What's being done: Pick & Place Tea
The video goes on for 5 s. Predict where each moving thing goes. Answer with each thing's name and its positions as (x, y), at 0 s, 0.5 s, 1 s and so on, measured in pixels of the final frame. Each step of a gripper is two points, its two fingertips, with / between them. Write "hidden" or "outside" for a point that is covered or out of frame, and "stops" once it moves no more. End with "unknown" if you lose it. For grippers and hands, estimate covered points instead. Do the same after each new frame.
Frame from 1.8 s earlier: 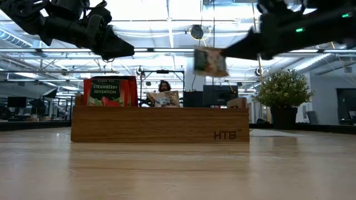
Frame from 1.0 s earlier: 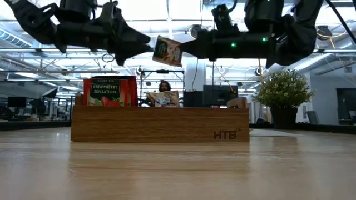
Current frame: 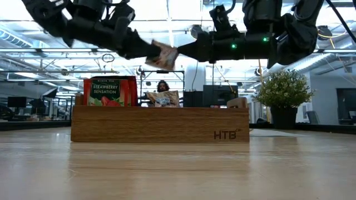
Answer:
wooden tea organizer box: (160, 123) (158, 123) (155, 123) (153, 123) stops
beige vanilla tea packet: (162, 56) (162, 68) (162, 80) (162, 92) (159, 98) (156, 104) (154, 108) stops
robot's left gripper: (161, 52)/(161, 52) (152, 45)/(152, 44) (173, 67)/(173, 67) (167, 89)/(167, 89) (158, 77)/(158, 77) (158, 94)/(158, 94) (158, 105)/(158, 104) (161, 95)/(160, 93) (153, 83)/(153, 84) (157, 115)/(157, 116) (154, 124)/(154, 125)
robot's right gripper: (177, 49)/(177, 49) (197, 51)/(198, 51) (219, 52)/(219, 51) (221, 52)/(221, 52) (221, 52)/(221, 52) (221, 53)/(221, 53) (221, 54)/(221, 54) (221, 54)/(221, 54) (222, 59)/(222, 59) (223, 66)/(223, 66) (227, 70)/(227, 70)

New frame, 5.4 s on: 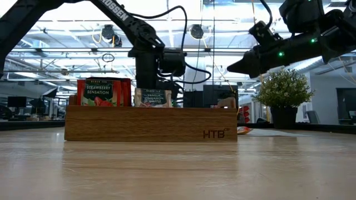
beige vanilla tea packet: hidden hidden (181, 84) (187, 80) (185, 84) (184, 65) (169, 70) (160, 84) (154, 97) (152, 102) (152, 102)
robot's left gripper: (150, 132)/(150, 133) (150, 117)/(150, 117) (177, 85)/(177, 86) (177, 83)/(177, 84) (178, 86)/(178, 87) (179, 46)/(175, 41) (146, 6)/outside (138, 19)/(135, 12) (137, 19)/(134, 12) stops
robot's right gripper: (227, 69)/(227, 69) (224, 68)/(225, 68) (207, 67)/(207, 70) (187, 68)/(187, 76) (187, 75)/(187, 75) (185, 54)/(185, 54) (180, 36)/(180, 36) (148, 81)/(148, 81) (151, 87)/(151, 87) (156, 70)/(158, 66) (154, 74)/(154, 74)

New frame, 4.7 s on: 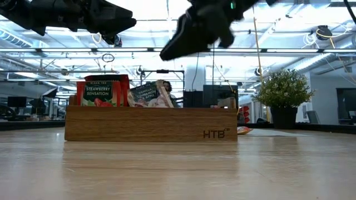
beige vanilla tea packet: (152, 101) (152, 102) (157, 106) (159, 106) (158, 108) (156, 110) stops
robot's left gripper: (137, 21)/(134, 14) (137, 22)/(134, 15) (137, 22)/(134, 15) (137, 22)/(134, 16) (137, 23)/(134, 17) (137, 23)/(134, 17) (137, 24)/(133, 18) (136, 27)/(133, 21) stops
robot's right gripper: (160, 58)/(160, 56) (152, 92)/(152, 92) (159, 114)/(159, 114) (164, 117)/(164, 117) (154, 106)/(154, 106) (144, 119)/(144, 119) (138, 101)/(138, 101) (181, 75)/(181, 75) (182, 97)/(182, 96) (173, 131)/(171, 127) (173, 133)/(172, 130)

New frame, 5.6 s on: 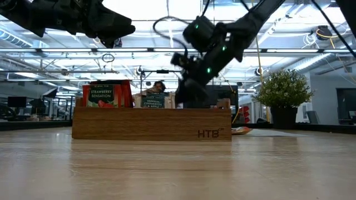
beige vanilla tea packet: hidden (170, 74) (174, 66) (177, 59) (178, 60) (175, 53) (163, 68) (156, 92) (156, 105) (157, 108) (157, 110)
robot's left gripper: (136, 28)/(133, 22) (138, 20)/(134, 14) (146, 28)/(148, 21) (168, 54)/(171, 46) (170, 56)/(174, 48) (170, 47)/(170, 46) (153, 37)/(153, 37) (158, 79)/(158, 79) (157, 89)/(157, 89) (160, 85)/(159, 85) (163, 43)/(162, 40)
robot's right gripper: (169, 105)/(169, 105) (180, 81)/(180, 81) (187, 68)/(187, 68) (189, 67)/(189, 67) (189, 67)/(189, 67) (190, 71)/(190, 71) (199, 75)/(200, 74) (199, 75)/(199, 74) (199, 75)/(199, 74) (199, 76)/(200, 75) (187, 95)/(187, 95)

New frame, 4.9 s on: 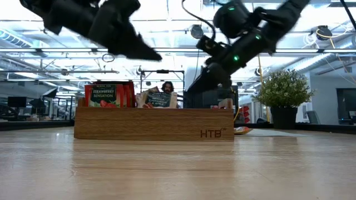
wooden tea organizer box: (154, 123) (151, 123) (139, 123) stops
beige vanilla tea packet: (157, 110) (155, 110) (146, 110) stops
beige vanilla tea packet: hidden hidden hidden hidden (173, 94) (166, 78) (160, 65) (161, 62) (158, 58) (146, 54) (150, 88)
robot's left gripper: (164, 60)/(163, 58) (152, 47)/(152, 46) (152, 56)/(152, 55) (152, 57)/(152, 55) (152, 57)/(153, 53) (149, 66)/(155, 59) (152, 64)/(157, 55) (160, 57)/(160, 56) (156, 48)/(156, 48) (145, 36)/(145, 36) (150, 72)/(150, 72)
robot's right gripper: (187, 93)/(187, 92) (187, 124)/(184, 119) (199, 135)/(195, 130) (201, 139)/(197, 137) (195, 119)/(195, 119) (172, 76)/(172, 76) (169, 72)/(169, 72) (167, 72)/(167, 72) (177, 78)/(177, 78) (187, 88)/(187, 87) (186, 86)/(186, 85)

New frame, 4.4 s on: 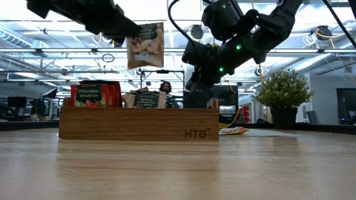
wooden tea organizer box: (139, 123) (139, 123) (135, 123) stops
beige vanilla tea packet: (145, 46) (151, 88) (147, 89) (142, 91) (137, 91) (137, 100) (138, 104) stops
robot's left gripper: (143, 31)/(143, 31) (151, 71)/(151, 71) (147, 76)/(147, 76) (143, 74)/(143, 74) (138, 76)/(138, 76) (140, 88)/(140, 88) (144, 85)/(142, 84) (136, 25)/(131, 22) (123, 59)/(124, 62) (126, 88)/(126, 86) (133, 101)/(131, 100)
robot's right gripper: (186, 87)/(187, 86) (186, 86)/(186, 85) (185, 86)/(186, 85) (185, 86)/(186, 85) (185, 86)/(186, 85) (185, 86)/(186, 85) (185, 86)/(186, 85) (180, 79)/(181, 78) (200, 58)/(200, 57) (204, 62)/(204, 62) (204, 65)/(204, 65)

